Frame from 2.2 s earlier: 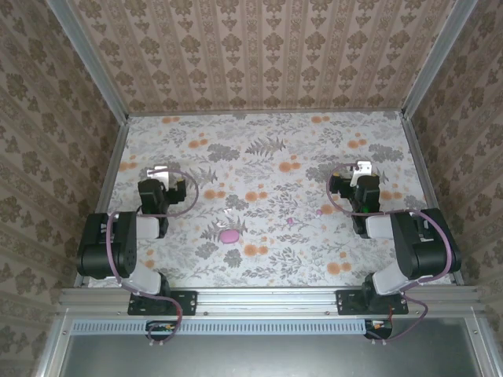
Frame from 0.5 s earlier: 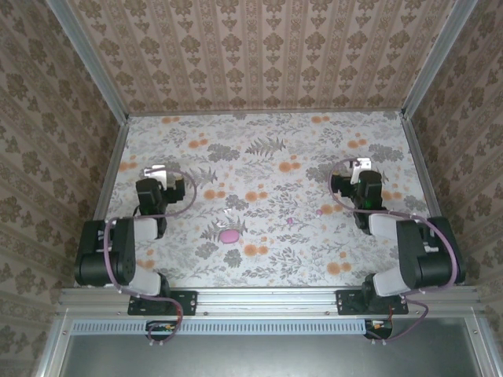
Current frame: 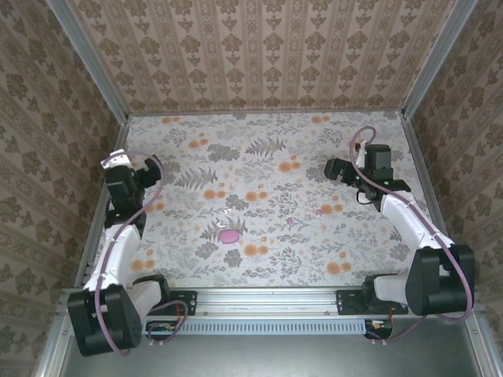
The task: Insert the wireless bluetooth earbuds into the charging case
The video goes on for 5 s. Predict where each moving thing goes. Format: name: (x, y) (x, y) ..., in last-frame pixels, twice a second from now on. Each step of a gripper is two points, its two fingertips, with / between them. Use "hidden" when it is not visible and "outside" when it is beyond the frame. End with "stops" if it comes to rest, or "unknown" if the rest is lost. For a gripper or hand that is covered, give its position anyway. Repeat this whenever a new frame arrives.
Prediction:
pink earbud charging case: (229, 236) (229, 236) (229, 236) (229, 236) (229, 236) (229, 236) (230, 235) (239, 215) (255, 181) (256, 177) (256, 177)
robot's left gripper: (124, 170)/(151, 158) (162, 185)/(186, 177) (182, 203)/(203, 196) (165, 214)/(189, 204) (161, 214)/(186, 204) (161, 215)/(186, 204) (161, 214)/(186, 204) (170, 211)/(193, 203) (218, 177)/(234, 173) (239, 176)/(249, 172) (250, 174)/(255, 171)
robot's right gripper: (330, 166)/(355, 173) (317, 187)/(333, 192) (285, 204)/(299, 206) (241, 235)/(247, 220) (239, 244)/(239, 223) (233, 244)/(232, 226) (233, 243)/(232, 230) (235, 233)/(235, 223) (254, 191)/(258, 181) (255, 186)/(260, 175) (254, 185)/(259, 174)

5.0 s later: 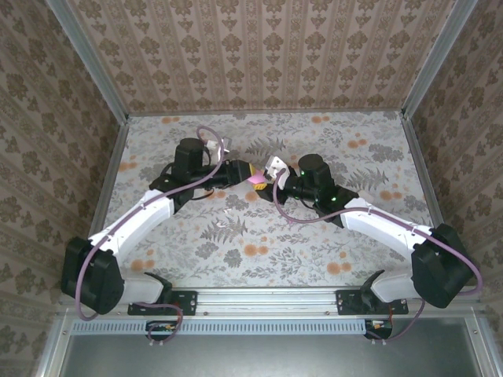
robot's right gripper: (254, 185)/(259, 174) (253, 185)/(260, 172) (258, 181)/(266, 165) (258, 182)/(264, 168) stops

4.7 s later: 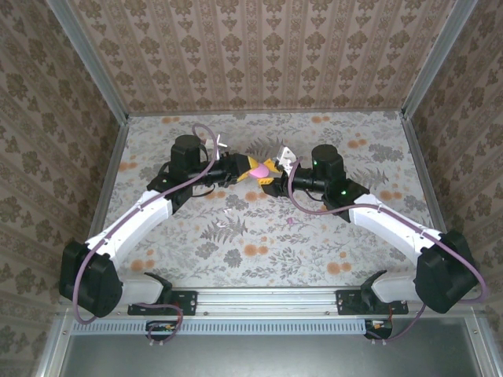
pink earbud charging case: (259, 170) (258, 170) (259, 171) (259, 171) (258, 171) (258, 171) (258, 171) (259, 170) (259, 168) (256, 163) (253, 158)
robot's left gripper: (254, 169)/(256, 166) (252, 168)/(256, 164) (225, 156)/(237, 157) (233, 165)/(243, 179) (247, 168)/(252, 184) (253, 168)/(256, 181) (256, 170)/(258, 181) (256, 171)/(259, 180) (256, 169)/(259, 178) (249, 160)/(253, 168) (247, 156)/(253, 165)
robot's right gripper: (257, 180)/(263, 166) (257, 178)/(261, 168) (261, 180)/(264, 171) (263, 180)/(264, 170) (261, 179)/(262, 171) (261, 181)/(261, 172) (261, 180)/(261, 171) (261, 181)/(261, 171) (262, 181)/(264, 165) (268, 161)/(277, 151) (260, 138)/(264, 150)

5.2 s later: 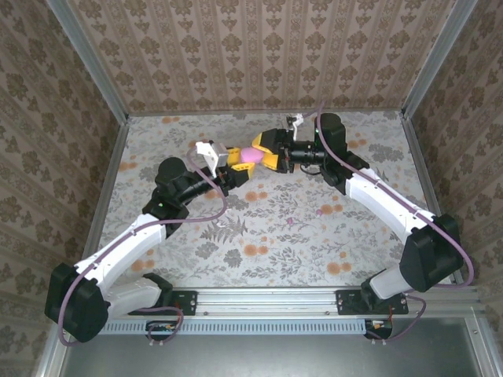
robot's left gripper: (247, 154)/(253, 163) (246, 153)/(253, 161) (248, 153)/(254, 162) (249, 154)/(255, 162) (249, 152)/(255, 161) (251, 154)/(257, 162) (253, 155)/(259, 164) (255, 155)/(260, 163) (255, 157)/(261, 165) stops
robot's right gripper: (253, 144)/(258, 157) (252, 148)/(255, 158) (254, 149)/(256, 155) (258, 148)/(263, 157) (272, 157)/(280, 154) (267, 157)/(275, 154) (265, 162)/(273, 158) (265, 162)/(274, 158) (265, 154)/(275, 151) (268, 146)/(280, 144) (309, 136)/(320, 138)

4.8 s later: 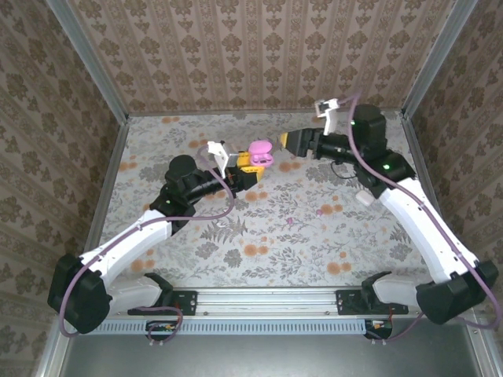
robot's right gripper: (282, 137)/(294, 136) (316, 179)/(326, 183) (320, 207)/(330, 212) (317, 208)/(325, 211) (317, 210)/(323, 212) (316, 211)/(322, 214) stops

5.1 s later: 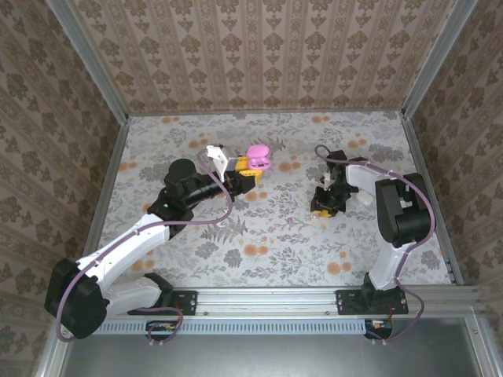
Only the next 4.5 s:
pink earbud charging case: (259, 157) (258, 157) (263, 160) (267, 163) stops
robot's left gripper: (255, 163)/(260, 171) (255, 163)/(260, 171) (259, 167)/(265, 174) (263, 169)/(268, 177) stops
robot's right gripper: (313, 213)/(319, 215) (314, 212)/(319, 214) (311, 187)/(317, 188) (300, 165)/(306, 165) (286, 164)/(292, 164) (280, 167)/(286, 166) (277, 167)/(283, 166) (277, 168)/(282, 167) stops

